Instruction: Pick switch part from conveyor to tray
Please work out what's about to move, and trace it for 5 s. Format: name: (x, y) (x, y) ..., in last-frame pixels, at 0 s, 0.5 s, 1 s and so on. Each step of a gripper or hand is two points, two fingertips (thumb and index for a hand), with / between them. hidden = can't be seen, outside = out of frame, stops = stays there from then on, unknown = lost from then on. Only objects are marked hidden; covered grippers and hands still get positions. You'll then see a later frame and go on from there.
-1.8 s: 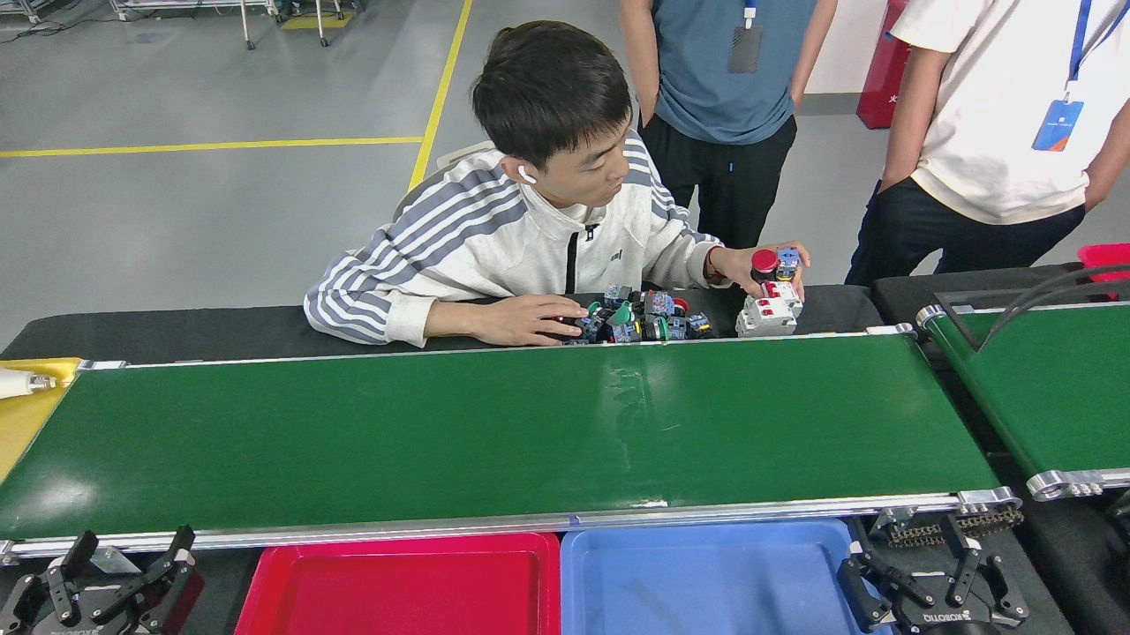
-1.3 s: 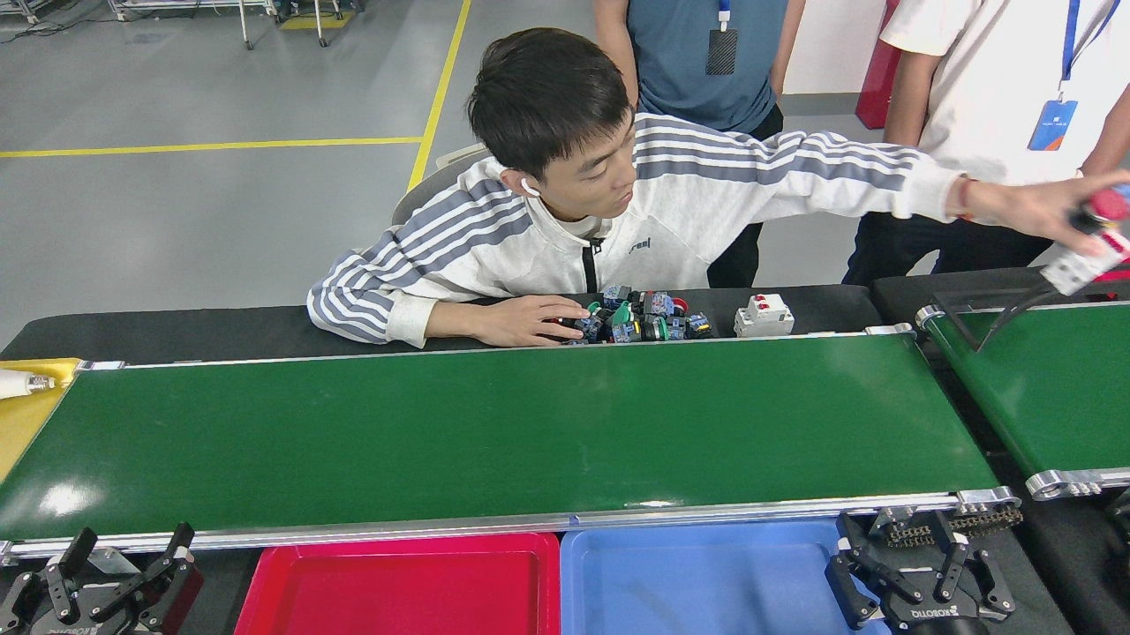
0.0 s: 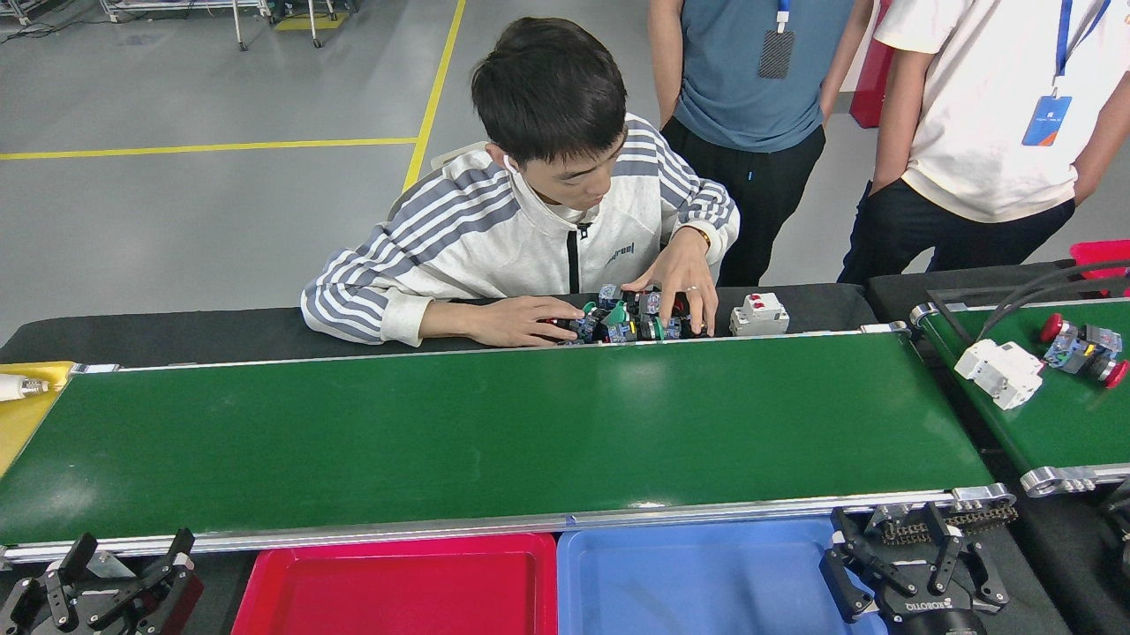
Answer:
white circuit breaker: (999, 372) (946, 383) (897, 393) (868, 395) (837, 395) (813, 390) (771, 440) (701, 575) (680, 630) stops
white circuit breaker: (759, 317) (759, 317) (762, 317) (767, 318) (772, 319) (777, 319) (773, 319) (767, 317) (774, 319) stops
red push-button switch: (1065, 340) (1015, 345) (984, 356) (936, 379) (876, 408) (849, 422) (814, 433) (775, 442) (741, 445) (708, 446) (673, 445)
red push-button switch: (1105, 358) (1055, 359) (1030, 372) (992, 393) (941, 415) (899, 423) (862, 423) (819, 422) (786, 425) (758, 426) (728, 422)
green push-button switch: (660, 328) (666, 311) (677, 300) (844, 319) (1114, 351) (1034, 362) (988, 367) (942, 381) (915, 391) (884, 395) (848, 397)
red push-button switch: (689, 326) (692, 324) (697, 321) hidden hidden (1095, 351) (1053, 353) (1012, 355) (989, 401) (961, 439) (923, 445)
green push-button switch: (641, 314) (681, 311) (702, 317) hidden hidden hidden (1106, 343) (1063, 343) (1038, 357) (1028, 379) (986, 407)
green push-button switch: (618, 326) (631, 327) (646, 328) (651, 328) (655, 328) (660, 328) (658, 328) (653, 325) (651, 315) (894, 298) (1090, 330)
red push-button switch: (659, 305) (648, 303) (645, 302) (651, 302) (659, 302) (664, 303) (661, 306) (659, 312) (663, 311) (917, 284) (1081, 315)
green push-button switch: (606, 303) (617, 316) (620, 326) (625, 326) (630, 326) (636, 326) (632, 326) (626, 325) (634, 320) (895, 286) (1090, 305)
green push-button switch: (590, 319) (590, 319) (592, 319) (597, 319) (602, 319) (607, 319) (604, 319) (599, 319) (603, 321) (613, 324) (618, 325)
yellow push-button switch: (604, 332) (604, 332) (606, 332) (611, 332) (616, 332) (621, 332) (619, 332) (616, 331) (622, 330) stops
hand on the right: (629, 289)/(666, 319) (648, 304)/(684, 328) (661, 300)/(686, 326) (824, 319)/(847, 331) (1089, 356)/(1121, 335) (775, 266)/(802, 280) (641, 311)/(657, 322) (623, 319)/(648, 336) (628, 310)/(663, 332) (855, 306)/(923, 297) (965, 294)/(1043, 288)
robot's right gripper: (927, 508)/(843, 512) (911, 497)/(827, 503) (897, 473)/(816, 478) (909, 419)/(833, 413) (882, 398)/(820, 391) (826, 385)/(810, 384) (777, 354)/(776, 354) (756, 522)/(688, 550) (832, 478)/(754, 475) (749, 445)/(677, 449) (694, 431)/(675, 433)

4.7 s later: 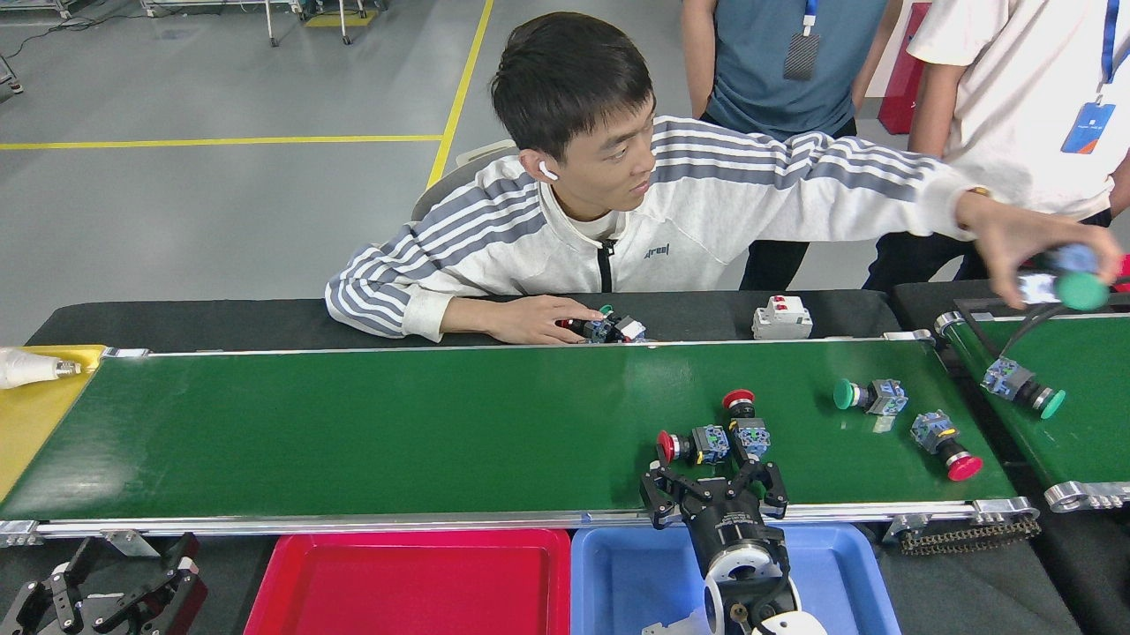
white circuit breaker: (782, 319) (782, 319) (785, 320) (779, 320) (779, 319) (784, 318) (820, 293) (1112, 336) (1092, 397) (1003, 380) (914, 397)
red push-button switch: (694, 446) (657, 445) (532, 548) (470, 600) (471, 599) (473, 598) (475, 598) (473, 598) (473, 598) (459, 603) (463, 601)
red push-button switch: (747, 425) (714, 419) (682, 419) (642, 420) (604, 420) (569, 421) (534, 422) (492, 423) (456, 423) (395, 432) (363, 432)
green push-button switch: (870, 397) (831, 397) (798, 398) (759, 398) (721, 398) (687, 400) (654, 400) (612, 400) (578, 402) (517, 404) (485, 406)
red push-button switch: (946, 444) (905, 446) (870, 447) (829, 447) (788, 445) (752, 444) (727, 440) (604, 453) (384, 628) (347, 633) (350, 633)
green push-button switch: (1024, 388) (958, 420) (919, 429) (878, 428) (839, 429) (805, 430) (777, 429) (734, 429) (698, 429) (635, 427) (603, 427)
green push-button switch: (1065, 288) (1109, 361) (1093, 383) (1051, 392) (959, 415) (894, 428) (859, 430) (815, 429) (781, 430) (715, 424) (684, 425)
red push-button switch: (1095, 266) (1071, 350) (1044, 373) (1006, 375) (970, 391) (935, 405) (901, 407) (859, 406) (824, 407) (759, 399) (729, 400)
green push-button switch: (1073, 263) (1102, 336) (1085, 356) (1077, 376) (1071, 396) (1031, 404) (960, 419) (916, 420) (880, 421) (814, 411) (783, 413)
green push-button switch: (618, 325) (618, 325) (627, 325) (649, 322) (676, 308) (764, 297) (805, 280) (1103, 287) hidden (1073, 369) (1032, 374)
yellow push-button switch: (630, 330) (630, 330) (643, 330) (668, 328) (697, 310) (781, 295) (821, 275) (1070, 285) hidden (1079, 328) (1041, 335)
red push-button switch: (586, 328) (586, 328) (586, 328) (578, 328) (578, 328) (582, 328) (586, 328) (583, 328) (584, 328) (562, 328) (565, 328)
hand on the left: (584, 317)/(604, 317) (584, 317)/(604, 317) (580, 317)/(600, 319) (570, 319)/(592, 320) (569, 319)/(592, 321) (575, 319)/(599, 321) (579, 321)/(602, 321) (576, 321)/(599, 323) (577, 323)/(600, 325) (550, 325)/(571, 328) (533, 303)/(553, 300)
hand on the right: (1017, 305)/(1109, 273) (927, 286)/(994, 298) (721, 313)/(754, 328) (648, 328)/(672, 338) (667, 305)/(688, 322) (746, 322)/(790, 333) (784, 276)/(805, 289) (1075, 282)/(1091, 320) (1113, 285)/(1123, 291) (766, 267)/(787, 277) (570, 333)/(595, 339)
robot's left gripper: (103, 543)/(192, 541) (103, 541)/(193, 539) (103, 540)/(193, 537) (104, 541)/(194, 538) (104, 536)/(194, 534) (118, 523)/(207, 522) (144, 511)/(229, 512) (146, 507)/(232, 509) (297, 470)/(371, 492) (306, 436)/(377, 449) (313, 437)/(380, 449)
robot's right gripper: (735, 445)/(664, 451) (674, 433)/(673, 433) (521, 511)/(467, 575) (702, 503)/(629, 524) (810, 476)/(732, 470) (799, 454)/(725, 450) (733, 431)/(731, 431) (604, 447)/(581, 459) (545, 496)/(486, 555) (772, 476)/(696, 478) (709, 440)/(639, 446)

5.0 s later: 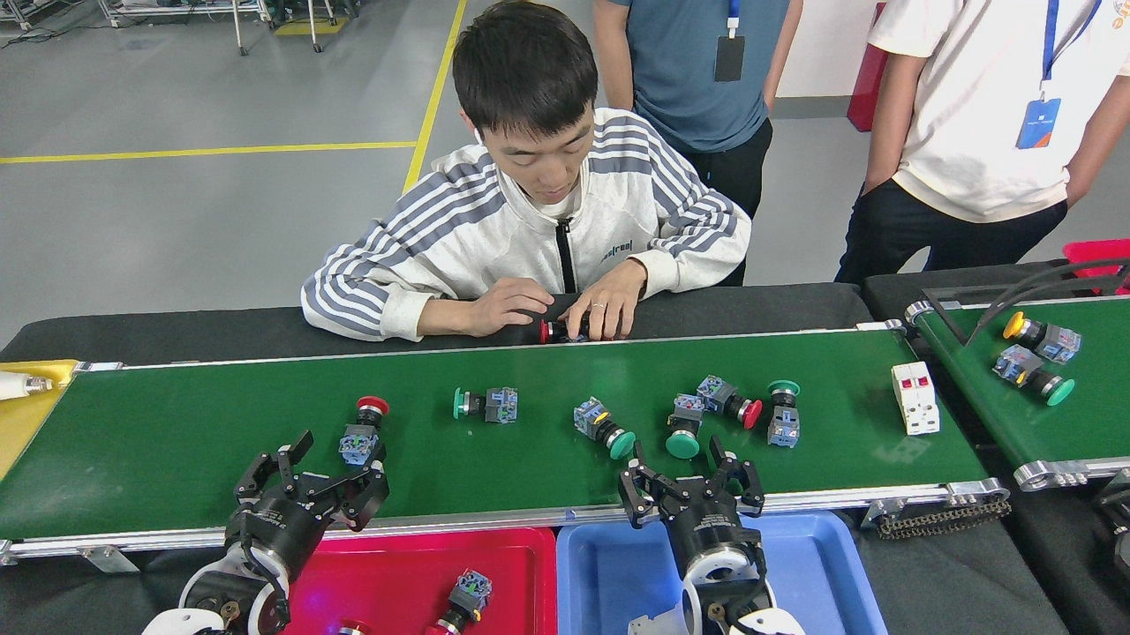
white circuit breaker: (669, 626) (671, 628) (673, 628) (684, 628) (677, 628) (681, 628) (682, 628) (678, 625) (678, 625) (690, 628) (700, 630)
white circuit breaker: (915, 397) (891, 402) (860, 407) (836, 413) (793, 413) (759, 416) (724, 416) (711, 444) (757, 551) (839, 594) (855, 600)
red push-button switch: (463, 601) (464, 600) (468, 600) (479, 602) (476, 604) (479, 602) (480, 601) (475, 603) (476, 603) (489, 601) (498, 600)
red push-button switch: (364, 432) (330, 432) (361, 498) (351, 633) (341, 633) (346, 633) (348, 633) (341, 633) (341, 633) (354, 633) (362, 631)
green push-button switch: (486, 406) (451, 406) (418, 407) (391, 406) (348, 409) (317, 409) (285, 408) (235, 414) (199, 416) (183, 406) (167, 398)
red push-button switch: (350, 633) (353, 632) (367, 631) (428, 627) (423, 631) (426, 630) (427, 630) (422, 631) (423, 631) (436, 628) (444, 626)
green push-button switch: (604, 427) (568, 425) (533, 427) (504, 429) (461, 430) (429, 430) (393, 432) (343, 435) (340, 461) (426, 558) (440, 550)
green push-button switch: (685, 425) (648, 425) (573, 473) (449, 587) (418, 587) (421, 584) (422, 584) (417, 586) (418, 589) (432, 595) (440, 596)
red push-button switch: (729, 400) (695, 404) (662, 406) (637, 409) (594, 410) (563, 411) (529, 411) (480, 414) (443, 416) (424, 414) (401, 409)
green push-button switch: (784, 413) (748, 414) (716, 419) (688, 423) (644, 424) (611, 425) (577, 425) (528, 426) (489, 429) (470, 428) (445, 425)
green push-button switch: (1033, 374) (967, 391) (909, 421) (885, 428) (841, 428) (809, 430) (773, 429) (724, 426) (689, 431) (668, 436) (642, 437)
yellow push-button switch: (1042, 335) (1013, 345) (1002, 369) (965, 403) (895, 426) (863, 428) (828, 430) (779, 428) (740, 430) (721, 436) (696, 439)
red push-button switch: (565, 328) (584, 314) (1106, 324) (1108, 386) (1042, 386) (972, 397) (905, 403) (849, 400) (813, 402) (799, 410) (775, 415)
red push-button switch: (584, 335) (600, 322) (1121, 327) (1108, 358) (1071, 362) (1035, 369) (992, 380) (949, 391) (918, 401) (907, 412) (886, 420)
hand on the left: (533, 303)/(553, 300) (538, 305)/(561, 300) (551, 311)/(574, 311) (562, 316)/(583, 317) (558, 317)/(579, 323) (562, 317)/(583, 324) (563, 317)/(586, 325) (555, 317)/(577, 325) (556, 317)/(577, 325) (572, 317)/(593, 325) (587, 317)/(608, 325)
hand on the right: (570, 333)/(595, 339) (577, 322)/(605, 337) (1048, 320)/(1078, 300) (752, 269)/(783, 278) (634, 291)/(652, 314) outside outside outside outside outside outside
robot's left gripper: (313, 437)/(381, 449) (325, 423)/(341, 424) (379, 493)/(395, 501) (330, 536)/(390, 576) (188, 533)/(271, 529) (355, 441)/(427, 459) (371, 433)/(439, 444) (341, 427)/(382, 426) (345, 451)/(354, 451) (381, 530)/(438, 575) (244, 501)/(322, 507)
robot's right gripper: (710, 440)/(640, 446) (646, 433)/(644, 433) (573, 492)/(569, 494) (547, 530)/(483, 588) (780, 505)/(703, 508) (797, 452)/(722, 450) (716, 419)/(707, 419) (700, 408)/(697, 409) (814, 529)/(743, 556) (807, 489)/(732, 496) (759, 457)/(690, 473)

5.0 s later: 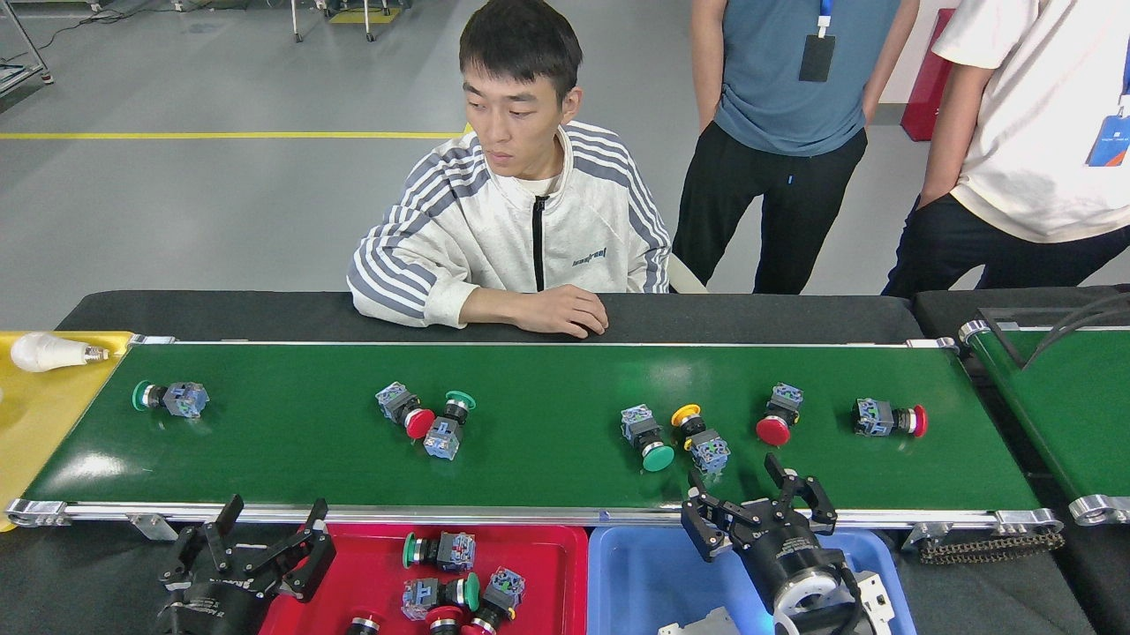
green push-button switch: (169, 399) (141, 393) (102, 397) (46, 416) (5, 436) (4, 436) (20, 418) (33, 409) (55, 396) (56, 396) (30, 408)
green push-button switch: (440, 550) (443, 549) (438, 550) (432, 552) (427, 555) (431, 550) (447, 544) (454, 540) (464, 535) (462, 534) (455, 539)
red push-button switch: (404, 409) (371, 408) (330, 409) (289, 411) (245, 414) (215, 413) (202, 400) (181, 393) (168, 383) (136, 381) (75, 393)
green push-button switch: (448, 425) (411, 423) (371, 425) (329, 428) (369, 493) (376, 584) (391, 581) (399, 575) (410, 569) (407, 569) (400, 574)
green push-button switch: (646, 437) (599, 428) (558, 420) (514, 461) (466, 478) (430, 478) (408, 473) (379, 468) (341, 461) (318, 459) (370, 493)
yellow push-button switch: (701, 439) (648, 438) (602, 443) (487, 556) (461, 596) (461, 596) (479, 591) (484, 586) (493, 582) (491, 580) (485, 585)
red push-button switch: (779, 415) (742, 414) (701, 411) (657, 410) (614, 411) (582, 413) (563, 411) (534, 409) (511, 404) (473, 402) (425, 404)
red push-button switch: (890, 420) (853, 420) (812, 416) (765, 414) (723, 413) (691, 416) (669, 418) (638, 415) (594, 412) (553, 408) (502, 563)
hand on the left: (586, 317)/(607, 325) (591, 317)/(612, 325) (583, 317)/(604, 325) (576, 317)/(597, 325) (570, 317)/(591, 325) (574, 317)/(595, 325) (594, 317)/(615, 325) (602, 317)/(623, 325) (616, 317)/(638, 325) (615, 317)/(637, 325) (604, 317)/(625, 325)
robot's left gripper: (244, 501)/(322, 507) (337, 442)/(405, 463) (327, 442)/(392, 454) (321, 442)/(339, 442) (344, 523)/(403, 558) (273, 518)/(341, 538) (238, 497)/(311, 509) (349, 456)/(415, 480) (334, 442)/(397, 460) (336, 448)/(342, 449) (374, 457)/(384, 461)
robot's right gripper: (765, 459)/(695, 473) (653, 431)/(610, 448) (599, 444)/(598, 445) (496, 529)/(437, 596) (720, 491)/(647, 512) (833, 483)/(753, 481) (748, 410)/(685, 434) (650, 384)/(594, 411) (591, 403)/(578, 411) (556, 400)/(555, 400) (505, 519)/(462, 598)

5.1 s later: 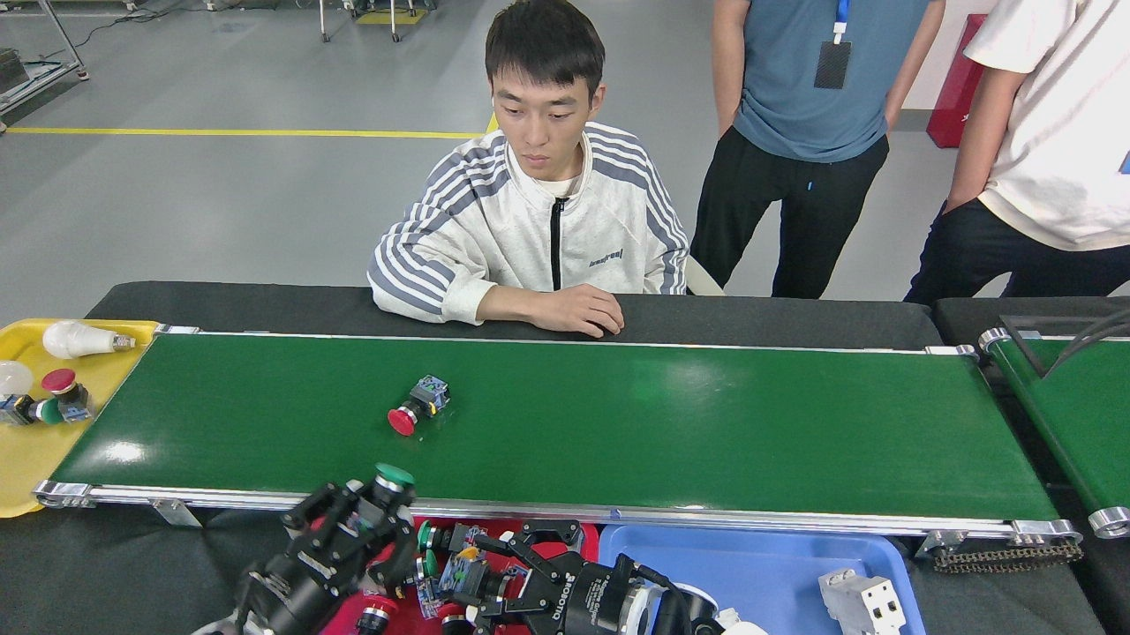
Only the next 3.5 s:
white circuit breaker: (710, 630) (705, 630) (678, 626) (660, 623) (640, 619) (654, 621) (691, 628) (693, 629)
white circuit breaker: (862, 603) (856, 601) (823, 589) (799, 577) (772, 564) (789, 569) (836, 595) (839, 596)
red push-button switch: (508, 594) (505, 595) (478, 601) (457, 608) (435, 615) (450, 611) (491, 600) (493, 600)
red push-button switch: (373, 623) (368, 625) (350, 631) hidden hidden hidden hidden (355, 631)
green push-button switch: (26, 409) (21, 415) hidden hidden hidden hidden hidden (21, 432)
green push-button switch: (454, 540) (447, 544) (415, 558) (391, 567) (367, 578) (384, 573) (429, 556) (432, 556)
green push-button switch: (447, 591) (443, 594) (417, 609) (394, 616) (370, 624) (386, 620) (433, 610) (436, 612)
red push-button switch: (65, 395) (57, 401) (12, 430) hidden hidden hidden (16, 427) (26, 418)
green push-button switch: (399, 575) (390, 581) (356, 602) (333, 614) (310, 626) (325, 617) (368, 596) (370, 596)
green push-button switch: (380, 499) (451, 559) (410, 577) (387, 586) (363, 596) (383, 589) (434, 575) (443, 576)
yellow push-button switch: (484, 586) (482, 589) (456, 595) (433, 600) (407, 608) (424, 603) (470, 594) (475, 594)
red push-button switch: (418, 404) (374, 407) (297, 424) (226, 443) (156, 468) (208, 495) (398, 564) (405, 570)
red push-button switch: (494, 591) (477, 624) hidden hidden hidden hidden hidden hidden
hand on the left: (602, 317)/(623, 325) (595, 317)/(616, 325) (555, 317)/(577, 325) (525, 318)/(546, 326) (493, 319)/(515, 328) (404, 316)/(415, 320) (32, 325)/(1, 312) (31, 399)/(4, 402)
robot's left gripper: (384, 477)/(423, 500) (390, 510)/(453, 543) (172, 534)/(253, 535) (181, 462)/(250, 472) (129, 478)/(162, 476) (214, 491)/(221, 491) (365, 541)/(421, 580) (224, 529)/(300, 528)
robot's right gripper: (498, 527)/(458, 608) (684, 436)/(621, 480) (917, 479)/(833, 478) (878, 480)/(799, 491) (852, 459)/(777, 477) (846, 467)/(772, 485) (893, 470)/(816, 482) (900, 485)/(821, 496)

